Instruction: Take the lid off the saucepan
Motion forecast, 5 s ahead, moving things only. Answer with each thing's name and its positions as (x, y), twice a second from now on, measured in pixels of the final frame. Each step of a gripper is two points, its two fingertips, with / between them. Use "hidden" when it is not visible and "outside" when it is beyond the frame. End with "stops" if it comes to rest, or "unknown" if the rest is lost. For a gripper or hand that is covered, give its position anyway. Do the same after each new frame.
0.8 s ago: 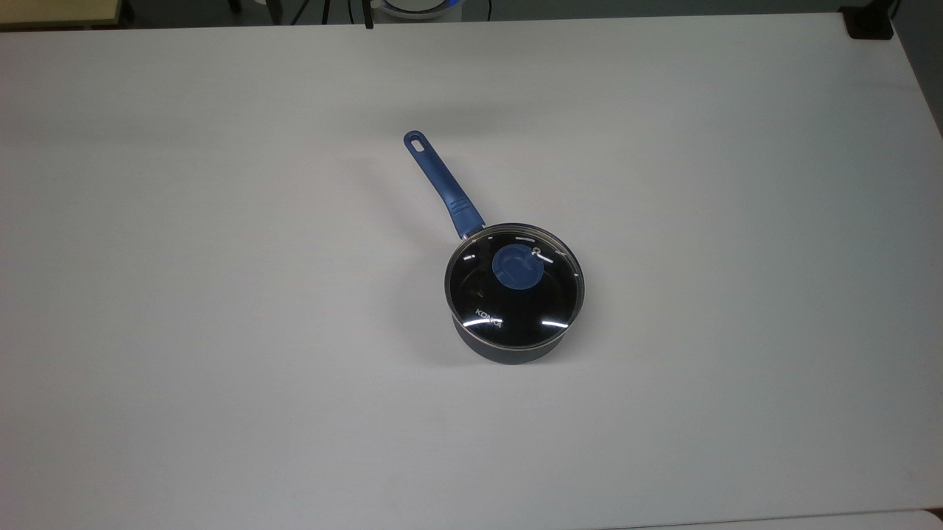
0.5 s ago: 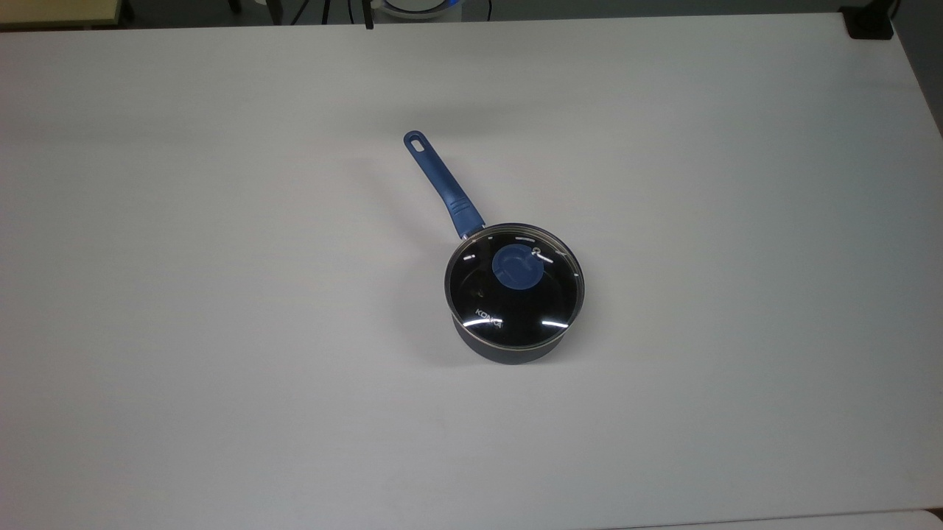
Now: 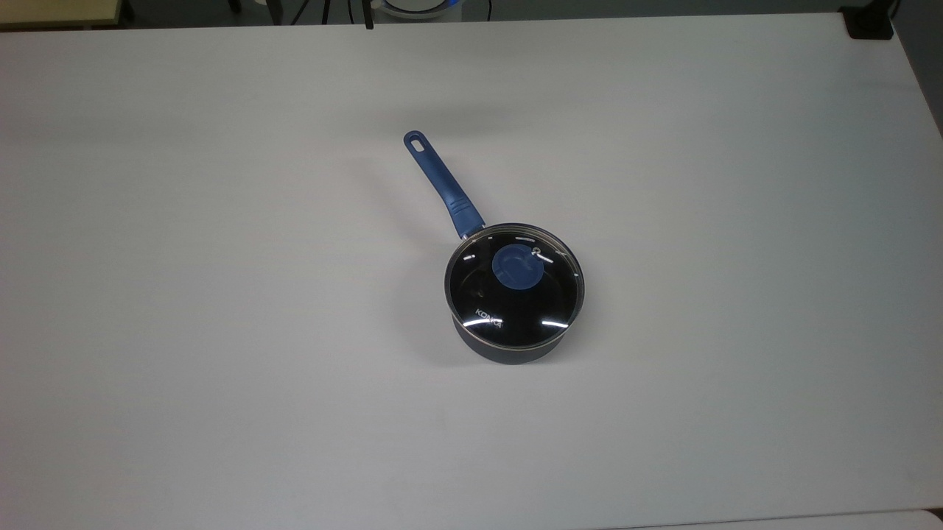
gripper: (282, 20)/(366, 24) (282, 20)/(366, 24) (282, 22)/(366, 22) (281, 23)/(365, 21) (281, 23)/(365, 21) (282, 28)/(366, 25) (357, 99)/(439, 107) (473, 176)/(546, 201) (526, 240)/(587, 272) (521, 251)/(579, 285) (510, 228)/(569, 264)

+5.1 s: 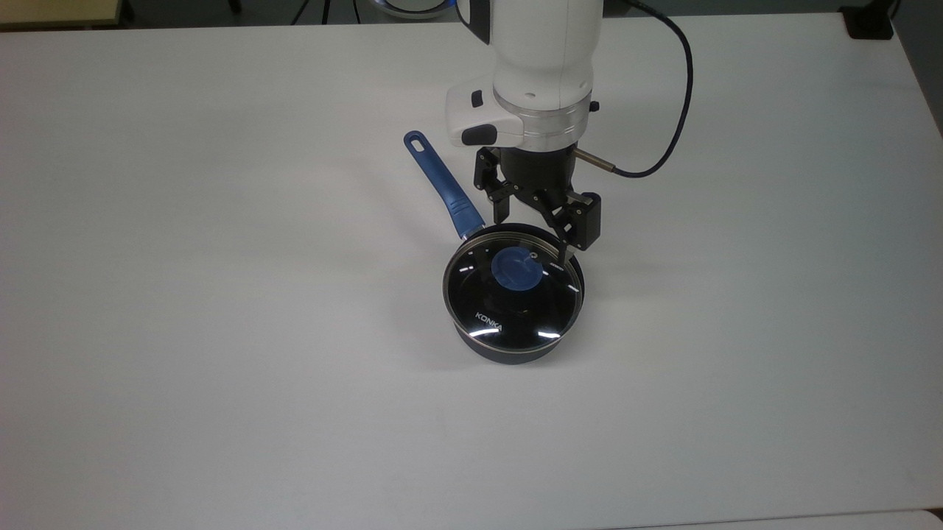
glass lid with blue knob: (513, 290) (513, 290) (504, 292) (499, 295) (498, 291) (456, 217) (381, 155) (335, 162) (301, 169) (300, 174) (311, 176)
gripper: (505, 221)/(564, 258) (484, 233)/(539, 271) (482, 246)/(530, 283) (492, 271)/(502, 279) (492, 271)/(498, 274) (444, 205)/(444, 205) (341, 128)/(341, 128) (293, 132)/(293, 132) (286, 164)/(286, 164) (278, 166)/(283, 165) (239, 150)/(298, 151)

